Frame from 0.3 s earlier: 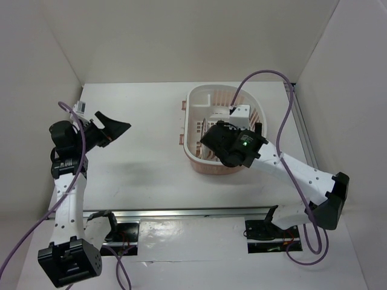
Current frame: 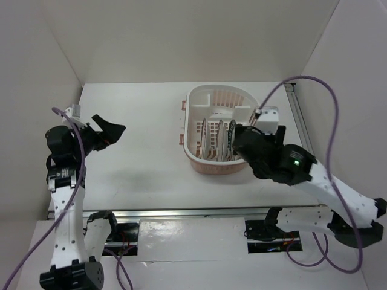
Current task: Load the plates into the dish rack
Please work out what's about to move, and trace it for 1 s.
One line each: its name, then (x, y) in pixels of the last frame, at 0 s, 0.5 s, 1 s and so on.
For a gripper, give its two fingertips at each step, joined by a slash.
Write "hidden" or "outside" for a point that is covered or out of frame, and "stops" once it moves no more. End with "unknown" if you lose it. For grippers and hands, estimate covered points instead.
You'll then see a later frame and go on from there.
robot's left gripper: (109, 132)/(124, 126) (102, 146)/(120, 140) (104, 150)/(122, 144)
robot's right gripper: (241, 139)/(268, 140) (268, 147)/(295, 148) (285, 151)/(310, 155)

